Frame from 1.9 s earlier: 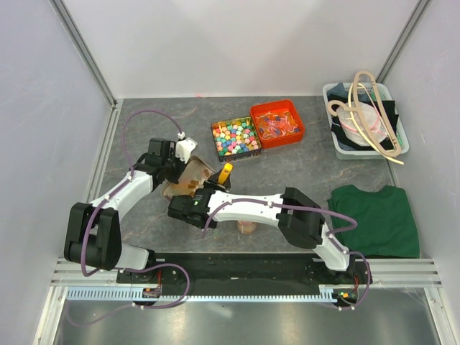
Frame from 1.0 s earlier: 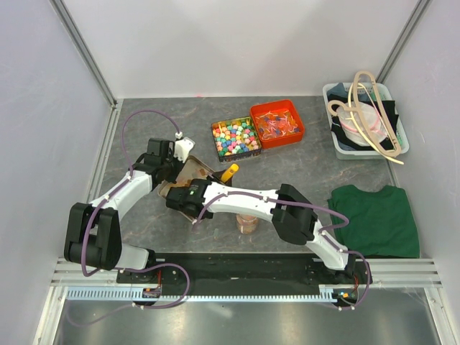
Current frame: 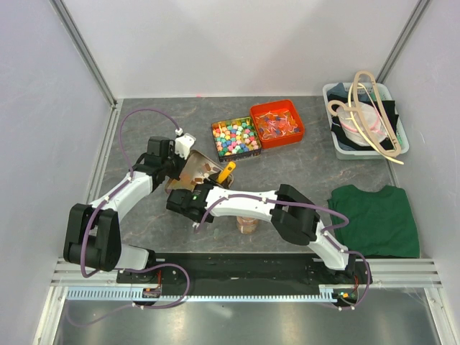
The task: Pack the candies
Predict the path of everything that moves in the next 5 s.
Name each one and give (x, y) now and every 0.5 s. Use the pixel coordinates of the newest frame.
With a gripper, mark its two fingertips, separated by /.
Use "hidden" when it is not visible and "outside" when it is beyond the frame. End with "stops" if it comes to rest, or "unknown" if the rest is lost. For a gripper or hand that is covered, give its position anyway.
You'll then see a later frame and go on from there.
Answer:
gold tin of gummy candies: (197, 180) (193, 181) (194, 182) (195, 183) (196, 180) (197, 178) (199, 176) (200, 173) (200, 181) (196, 193) (194, 201)
yellow scoop: (218, 183) (208, 192) (206, 194) (204, 195) (209, 185) (215, 175) (218, 173) (220, 171) (222, 164) (227, 154) (238, 154)
robot's left gripper: (183, 167)/(183, 167) (177, 168)/(177, 168) (175, 169)/(175, 169) (175, 169)/(175, 169) (177, 167)/(177, 167) (181, 161)/(181, 161) (187, 161)/(187, 161) (186, 155)/(186, 155) (189, 156)/(189, 156) (192, 160)/(192, 160) (190, 180)/(190, 180)
robot's right gripper: (226, 177)/(221, 173) (220, 187)/(216, 183) (215, 190)/(213, 185) (210, 191)/(209, 186) (215, 188)/(214, 183) (224, 167)/(223, 161) (233, 170)/(230, 165) (228, 163)/(224, 159) (221, 158)/(216, 155) (217, 156)/(212, 153) (247, 148)/(244, 143)

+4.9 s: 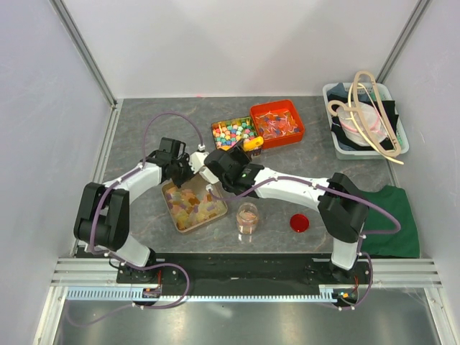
yellow scoop: (238, 150) (238, 167) (234, 167) (224, 164) (219, 164) (220, 166) (217, 161) (216, 158) (221, 159) stops
robot's left gripper: (190, 179)/(190, 179) (192, 168)/(196, 173) (179, 142)/(192, 153) (192, 146)/(192, 147) (197, 152)/(197, 152) (197, 149)/(199, 154) (198, 155)/(199, 159) (202, 159)/(202, 159) stops
robot's right gripper: (245, 145)/(241, 140) (247, 165)/(245, 159) (249, 168)/(248, 162) (242, 167)/(241, 161) (235, 166)/(235, 159) (235, 168)/(235, 162) (231, 164)/(232, 157) (227, 160)/(227, 154) (227, 164)/(230, 147) (226, 167)/(229, 154) (223, 165)/(225, 157)

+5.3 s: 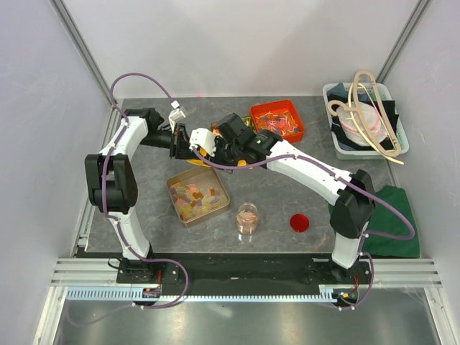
yellow scoop: (219, 159) (218, 159) (218, 159) (219, 159) (220, 161) (221, 165) (223, 174) (228, 187) (228, 188) (227, 188) (224, 182)
robot's left gripper: (203, 157)/(203, 157) (201, 157)/(201, 157) (203, 157)/(203, 158) (204, 157)/(203, 157) (203, 157)/(203, 158) (187, 145)/(188, 151) (186, 166)/(190, 173) (189, 169)/(194, 178) (185, 163)/(190, 171) (180, 169)/(185, 177) (184, 177)/(184, 177)
robot's right gripper: (218, 167)/(220, 155) (218, 165)/(220, 158) (219, 166)/(221, 157) (218, 166)/(220, 155) (219, 163)/(221, 156) (227, 163)/(229, 156) (231, 166)/(232, 159) (230, 177)/(229, 169) (232, 179)/(231, 171) (229, 178)/(228, 171) (230, 183)/(226, 176)

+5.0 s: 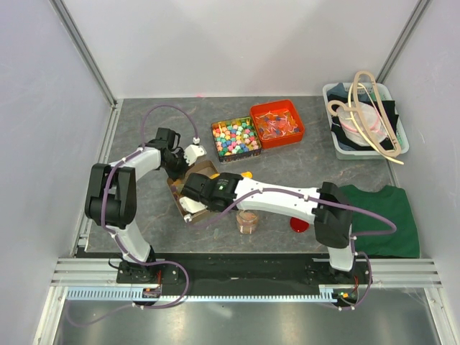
gold tin of gummy candies: (199, 191) (200, 185) (200, 180) (199, 178) (199, 177) (201, 178) (203, 180) (203, 183) (203, 185) (203, 188) (202, 190)
yellow scoop: (224, 181) (224, 180) (224, 180) (223, 183) (216, 186) (216, 185) (219, 187) (221, 192) (225, 191) (234, 181) (230, 185)
robot's left gripper: (184, 177)/(184, 177) (180, 170)/(180, 170) (180, 166)/(180, 166) (181, 165)/(181, 165) (178, 164)/(178, 164) (184, 166)/(184, 166) (184, 167)/(184, 167) (184, 170)/(184, 170) (186, 171)/(186, 171) (185, 172)/(185, 172) (184, 175)/(184, 175)
robot's right gripper: (230, 182)/(226, 176) (231, 176)/(226, 170) (236, 172)/(230, 168) (236, 174)/(230, 170) (225, 177)/(220, 173) (221, 173)/(216, 169) (237, 171)/(232, 167) (230, 184)/(224, 180) (233, 188)/(228, 184) (242, 182)/(237, 178) (236, 187)/(231, 182)

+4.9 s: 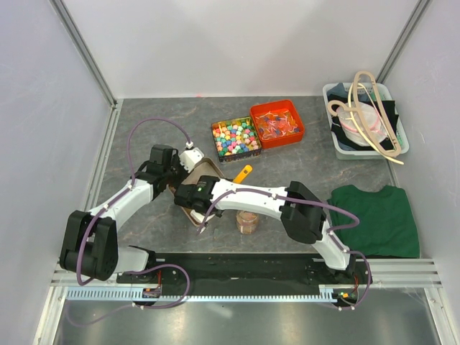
gold tin of gummy candies: (202, 190) (201, 186) (200, 186) (199, 186) (199, 187) (201, 192) (203, 198) (205, 205) (207, 210) (208, 204) (210, 192)
yellow scoop: (231, 185) (230, 185) (227, 186) (225, 188) (225, 187) (229, 185) (227, 189) (228, 195) (229, 201) (225, 197) (223, 194)
robot's left gripper: (185, 175)/(185, 175) (180, 173)/(180, 173) (176, 172)/(176, 172) (179, 173)/(179, 173) (178, 174)/(178, 174) (182, 179)/(182, 179) (184, 183)/(184, 183) (190, 193)/(190, 193) (192, 194)/(192, 194) (194, 185)/(194, 185) (192, 181)/(192, 181)
robot's right gripper: (238, 187)/(233, 183) (236, 183)/(232, 179) (225, 185)/(220, 180) (231, 188)/(226, 184) (233, 186)/(229, 182) (229, 189)/(225, 185) (230, 192)/(226, 188) (232, 201)/(227, 197) (233, 206)/(228, 202) (223, 202)/(220, 197) (223, 197)/(221, 192)

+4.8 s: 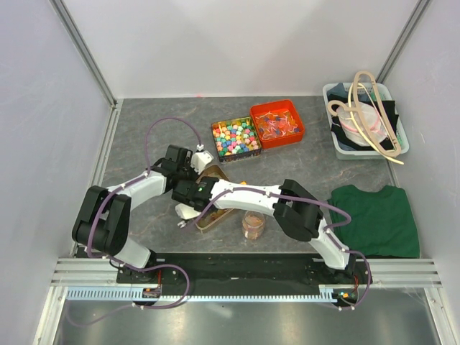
gold tin of gummy candies: (209, 197) (211, 185) (209, 180) stops
yellow scoop: (223, 194) hidden hidden (248, 170) hidden hidden (300, 193) (294, 191) (289, 189) (285, 179) (281, 157)
robot's left gripper: (193, 182)/(193, 182) (191, 174)/(191, 174) (188, 168)/(188, 168) (177, 160)/(189, 167) (167, 150)/(184, 158) (161, 155)/(179, 163) (162, 161)/(180, 169) (164, 165)/(181, 173) stops
robot's right gripper: (223, 199)/(220, 194) (223, 191)/(222, 185) (235, 176)/(234, 170) (250, 168)/(249, 162) (284, 179)/(284, 173) (301, 195)/(299, 189) (300, 196)/(297, 190) (295, 195)/(291, 190) (292, 192)/(289, 186) (290, 185)/(286, 180) (277, 156)/(277, 150)

